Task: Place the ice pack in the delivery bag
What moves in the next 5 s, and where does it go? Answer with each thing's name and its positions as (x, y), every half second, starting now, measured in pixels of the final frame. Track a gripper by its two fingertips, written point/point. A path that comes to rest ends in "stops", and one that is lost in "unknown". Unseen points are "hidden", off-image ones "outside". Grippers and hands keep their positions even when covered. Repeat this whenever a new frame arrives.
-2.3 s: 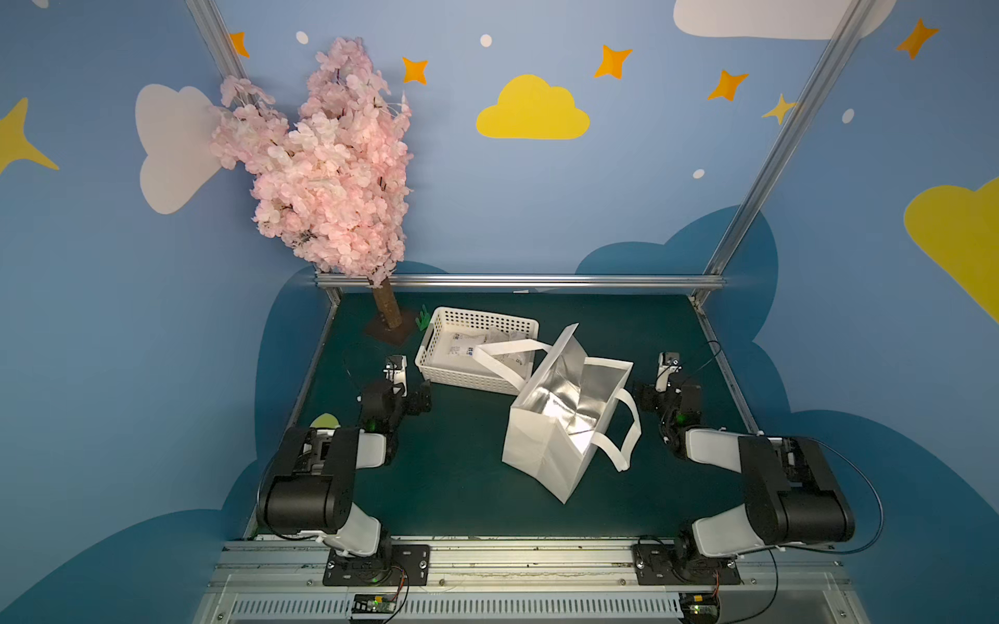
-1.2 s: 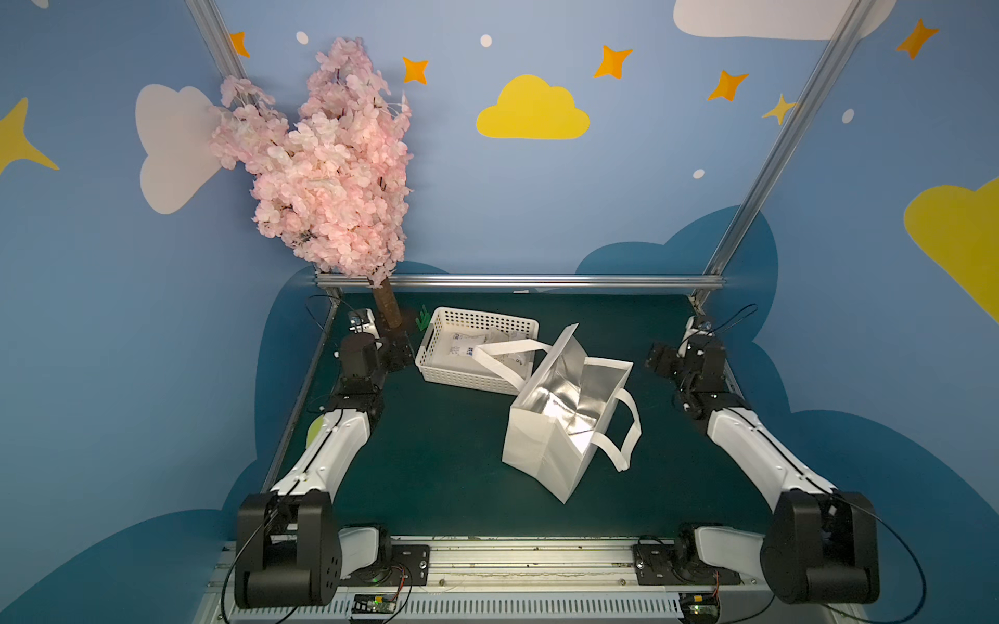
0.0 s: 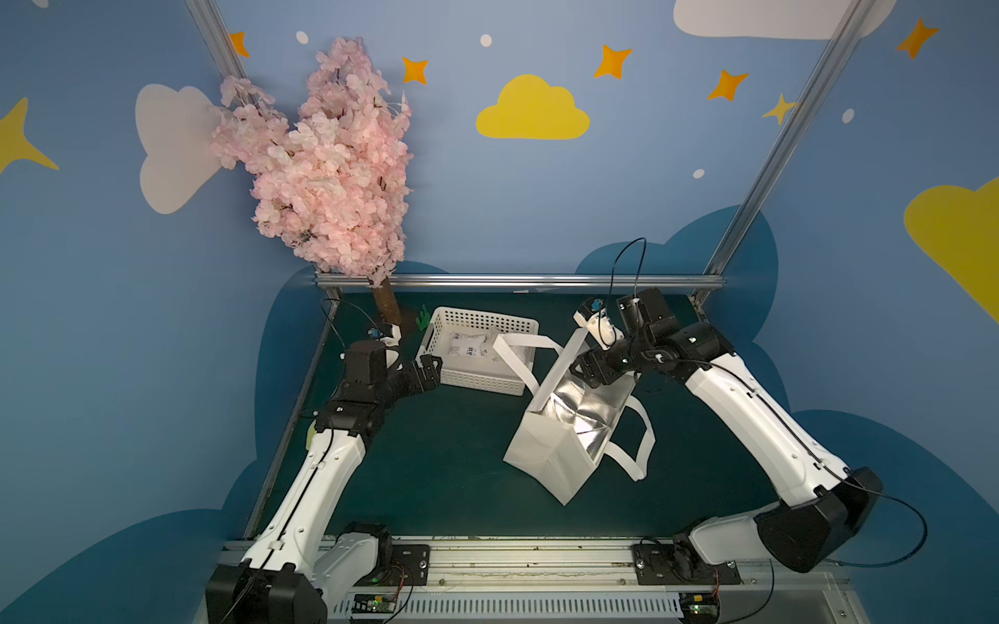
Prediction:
white insulated delivery bag: (573, 413) (564, 416) (584, 400) (605, 381) (601, 381) (599, 380) (597, 381) (595, 390) (592, 399) (590, 410) (589, 421)
white ice pack: (496, 340) (496, 340) (496, 340) (496, 340) (496, 340) hidden hidden hidden (485, 310) (553, 341) (596, 372)
robot's left gripper: (404, 369)/(440, 361) (407, 370)/(443, 363) (418, 361)/(452, 357) (454, 355)/(480, 351) (481, 339)/(498, 337) (486, 339)/(504, 341) (489, 346)/(508, 351) (487, 350)/(503, 354) (473, 319)/(493, 321) (538, 348)/(556, 363) (590, 365)/(602, 383)
robot's right gripper: (571, 371)/(595, 355) (579, 378)/(592, 368) (613, 361)/(613, 361) (650, 362)/(650, 362) (643, 365)/(643, 365) (644, 368)/(644, 368) (644, 370)/(644, 370) (635, 375)/(635, 375) (631, 391)/(631, 391) (631, 398)/(631, 398) (627, 402)/(627, 402)

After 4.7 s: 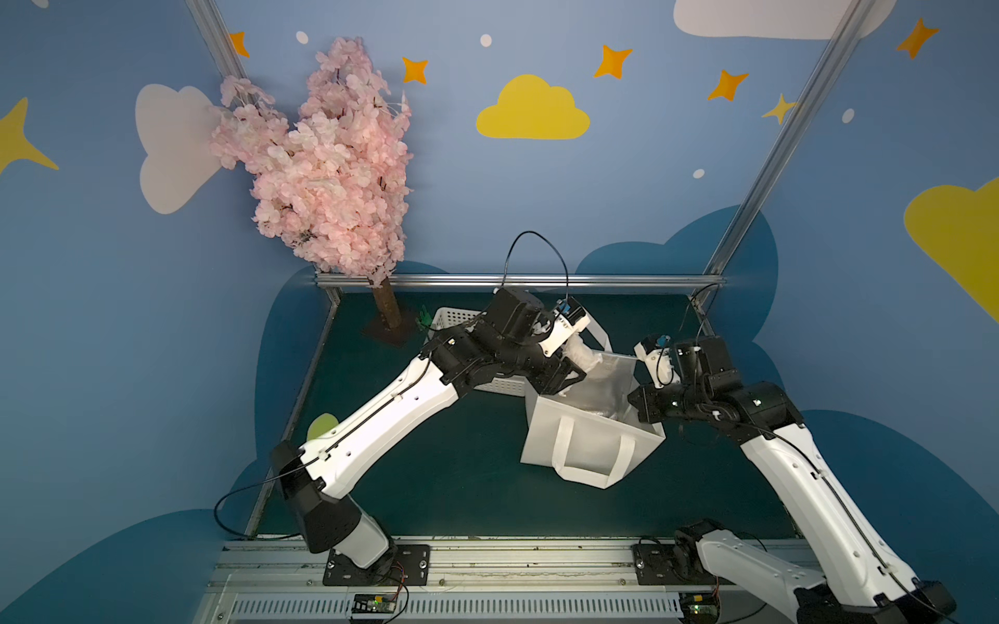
white ice pack: (582, 354) (606, 384) (606, 409) hidden hidden (576, 431) stops
robot's left gripper: (565, 357)/(581, 374) (593, 384)/(603, 403) (590, 406)/(598, 425) (582, 419)/(591, 438) (585, 390)/(601, 419) (519, 307)/(555, 332) (479, 319)/(511, 320) (507, 338)/(533, 339) (509, 341)/(534, 342) (501, 332)/(528, 332) (498, 348)/(522, 348)
robot's right gripper: (629, 399)/(629, 399) (628, 401)/(629, 401) (625, 402)/(625, 402) (627, 401)/(628, 401) (634, 398)/(634, 398) (642, 396)/(642, 396) (649, 395)/(650, 395) stops

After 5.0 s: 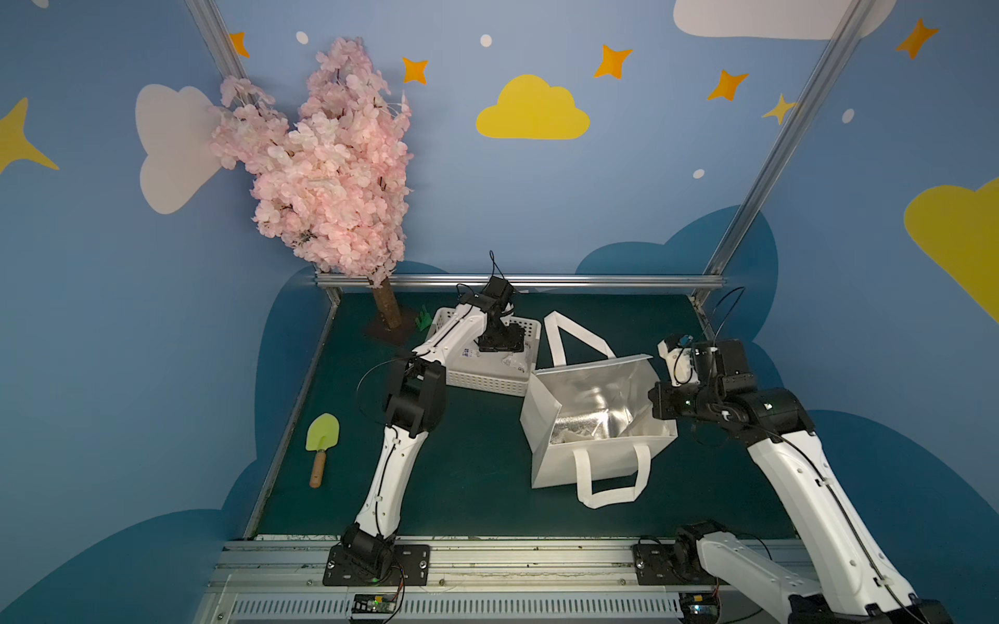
white ice pack: (518, 353) (518, 354) (517, 355) (498, 334) (543, 312) (612, 370) (620, 390) hidden hidden (607, 427) (607, 427)
robot's left gripper: (498, 348)/(522, 348) (505, 352)/(529, 353) (509, 355)/(524, 355) (491, 325)/(508, 326) (530, 316)/(548, 325) (596, 367)/(610, 387) (591, 404)/(602, 422) (592, 415)/(604, 435) (590, 383)/(615, 422) (516, 311)/(558, 338) (436, 332)/(474, 324)

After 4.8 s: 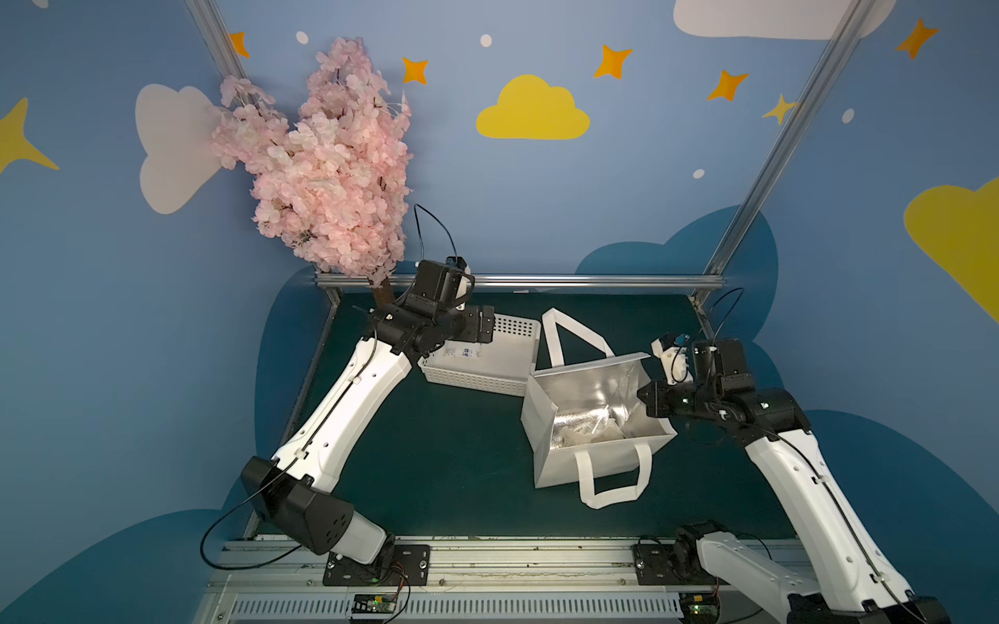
white ice pack with blue print: (462, 346) (462, 346) (462, 346) (465, 346) (467, 346) (470, 346) (492, 318) (512, 301) (596, 353) (613, 381) (629, 409)
robot's left gripper: (450, 317)/(492, 321) (450, 354)/(477, 333) (461, 363)/(474, 336) (458, 359)/(467, 333) (455, 359)/(462, 339) (458, 355)/(466, 340) (474, 318)/(487, 303) (493, 286)/(515, 281) (587, 333)/(607, 350) (608, 400)/(619, 422) (605, 402)/(621, 437)

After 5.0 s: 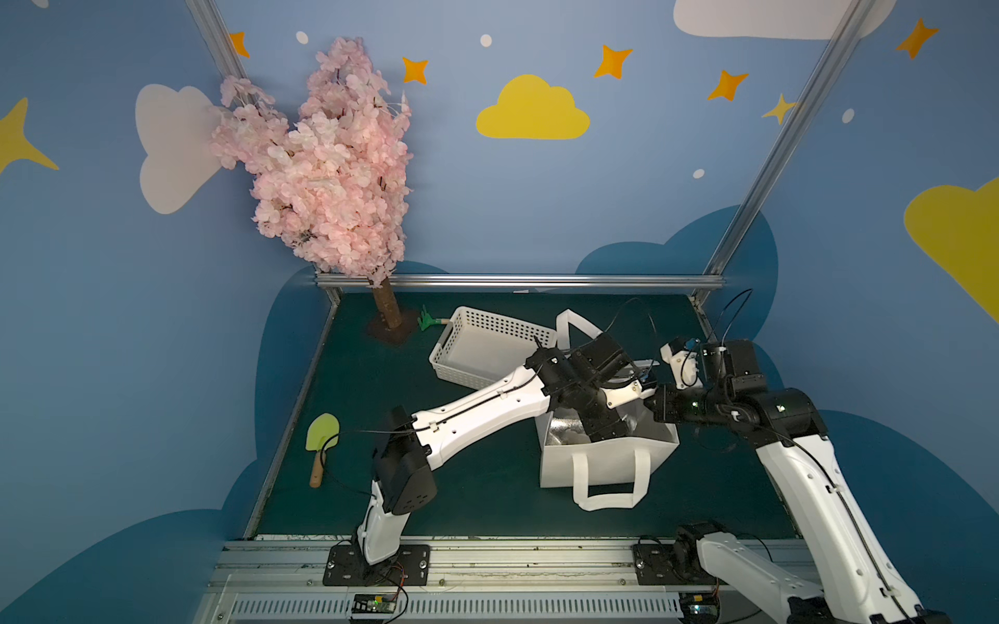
white ice pack with blue print: (629, 409) (609, 435) (604, 438) (604, 438) (604, 438) (604, 438) (606, 441) stops
robot's left gripper: (605, 402)/(621, 437) (567, 335)/(593, 366) (547, 349)/(565, 368) (553, 361)/(564, 375) (551, 367)/(560, 377) (553, 369)/(558, 375) (553, 368)/(554, 369) stops
robot's right gripper: (645, 402)/(645, 402) (646, 392)/(646, 392) (643, 381)/(643, 381) (642, 381)/(642, 381) (641, 381)/(641, 381) (641, 381)/(641, 381) (641, 381)/(641, 381) (645, 370)/(664, 369) (592, 386)/(610, 371) (546, 385)/(556, 371) (548, 387)/(557, 372)

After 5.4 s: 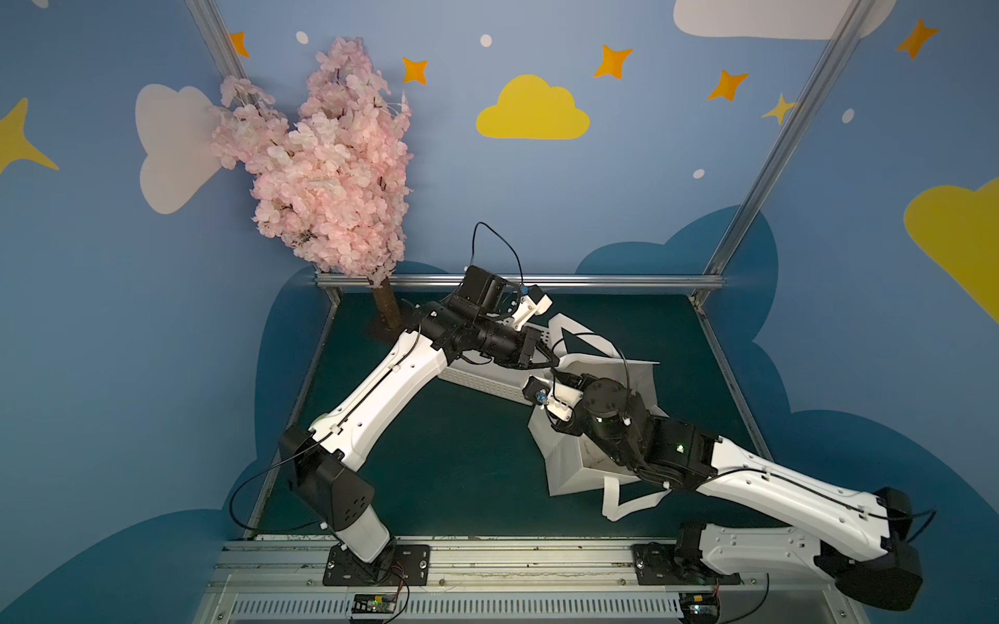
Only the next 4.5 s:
robot's left gripper: (557, 363)/(558, 363) (558, 364)/(558, 364) (550, 361)/(550, 361) (547, 359)/(547, 358) (545, 360)/(546, 359) (543, 359)/(544, 359) (543, 359)/(544, 358) (540, 357)/(542, 355) (530, 364)/(540, 355) (538, 368)/(550, 366)
robot's right gripper: (545, 384)/(553, 370) (551, 374)/(551, 373) (557, 394)/(563, 383) (540, 390)/(548, 376) (536, 384)/(543, 371) (533, 380)/(539, 369) (543, 369)/(543, 369) (557, 369)/(557, 369) (565, 369)/(567, 367) (567, 362)/(569, 359)

